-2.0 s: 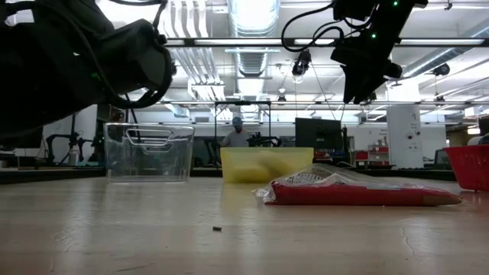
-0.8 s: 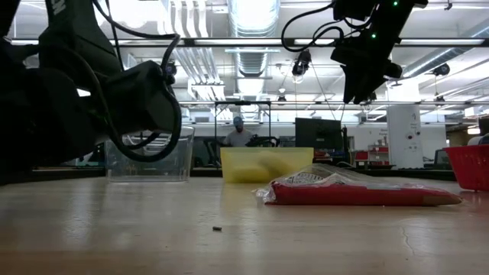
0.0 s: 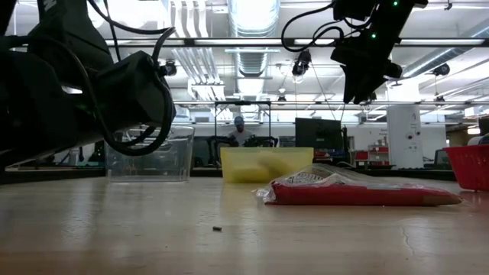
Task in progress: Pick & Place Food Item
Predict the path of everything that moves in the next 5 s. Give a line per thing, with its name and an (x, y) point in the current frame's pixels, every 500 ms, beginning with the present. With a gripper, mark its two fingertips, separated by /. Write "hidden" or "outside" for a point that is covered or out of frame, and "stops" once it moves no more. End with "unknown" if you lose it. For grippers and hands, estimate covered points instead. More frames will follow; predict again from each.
bottle with purple cap: hidden hidden hidden hidden (43, 155) (128, 106) (215, 59) (260, 63) (271, 76) (272, 64) (270, 68)
robot's left gripper: outside outside outside (14, 182)/outside (81, 152)/(33, 152) (162, 94)/(122, 97) (213, 61)/(188, 59) (236, 68)/(222, 60) (246, 71)/(247, 65) (247, 58)/(251, 53) (244, 65)/(247, 62)

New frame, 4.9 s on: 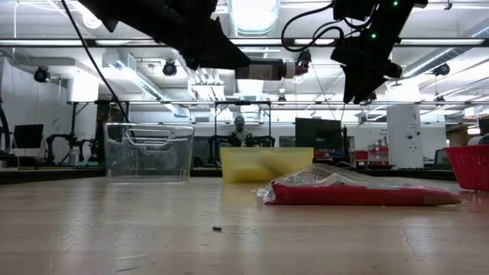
robot's right gripper: (346, 103)/(356, 104) (334, 97)/(343, 99) (303, 74)/(312, 78) (293, 60)/(297, 67) (296, 33)/(291, 42) (292, 45)/(286, 54) (288, 60)/(283, 65) (287, 61)/(284, 64) (288, 62)/(286, 65) (284, 58)/(283, 62) (283, 56)/(283, 62)

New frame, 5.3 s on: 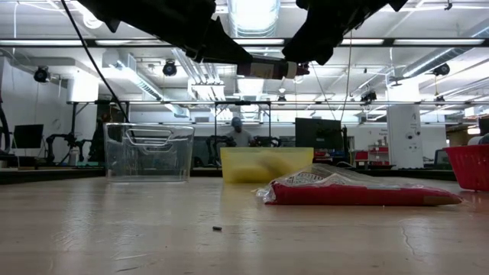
robot's left gripper: (247, 60)/(250, 58) (247, 60)/(250, 58) (247, 60)/(250, 58) (247, 60)/(250, 58) (247, 60)/(250, 58) (247, 60)/(250, 58) (247, 60)/(250, 58) (247, 60)/(250, 58) (247, 59)/(250, 57) (249, 53)/(253, 49) (248, 54)/(254, 48)
robot's right gripper: (283, 54)/(283, 64) (284, 52)/(282, 64) (288, 59)/(287, 73) (290, 66)/(287, 76) (289, 66)/(286, 76) stops

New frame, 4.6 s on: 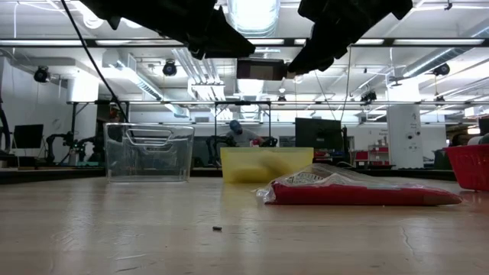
bottle with purple cap: (271, 70) (271, 70) (272, 63) (322, 84) (400, 99) (445, 92) (474, 123) hidden hidden hidden hidden
robot's left gripper: (249, 53)/(253, 48) (248, 54)/(254, 48) (251, 41)/(257, 36) (229, 42)/(243, 46) (225, 51)/(237, 58) (225, 53)/(236, 60) stops
robot's right gripper: (289, 70)/(287, 74) (289, 70)/(287, 74) (289, 63)/(288, 67) (332, 73)/(336, 78) (410, 82)/(420, 83) (455, 71)/(469, 71) outside outside outside outside outside

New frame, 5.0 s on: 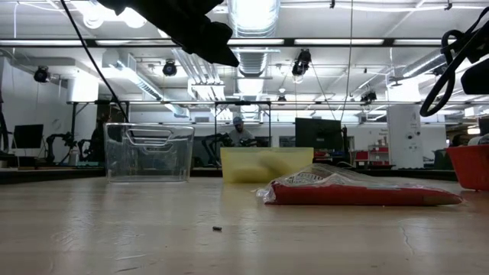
robot's left gripper: (225, 57)/(237, 63) (225, 57)/(237, 63) (225, 57)/(237, 64) (196, 40)/(206, 45) (172, 30)/(175, 21) (152, 38)/(156, 30) (150, 51)/(154, 44) (149, 50)/(153, 43) (165, 62)/(165, 47) (198, 88)/(203, 69) (228, 98)/(234, 74)
robot's right gripper: outside outside (487, 100)/outside (370, 27)/(387, 33) (365, 19)/(378, 23) (351, 14)/(360, 19) (359, 56)/(358, 61) (410, 133)/(391, 132) (398, 142)/(382, 144) (396, 159)/(381, 161) (399, 170)/(384, 173)

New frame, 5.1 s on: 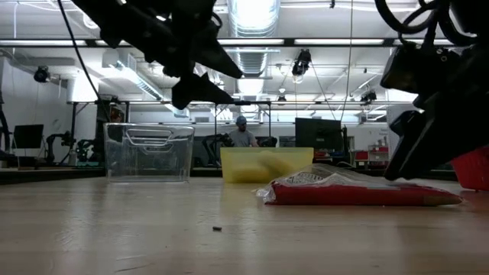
red and clear food packet: (358, 189) (339, 191) (352, 191) (353, 189) (354, 187) (354, 187) (354, 187) (355, 184) (356, 180) (355, 178) (353, 176)
robot's left gripper: (232, 100)/(239, 75) (233, 110)/(242, 86) (219, 122)/(228, 96) (223, 128)/(233, 98) (242, 164)/(255, 127) (241, 170)/(254, 135) (247, 196)/(261, 161) (265, 192)/(280, 152) (267, 187)/(278, 139) (279, 166)/(287, 115) (286, 168)/(295, 132)
robot's right gripper: (402, 175)/(387, 178) (404, 223)/(389, 219) (418, 213)/(397, 211) (419, 215)/(399, 212) stops

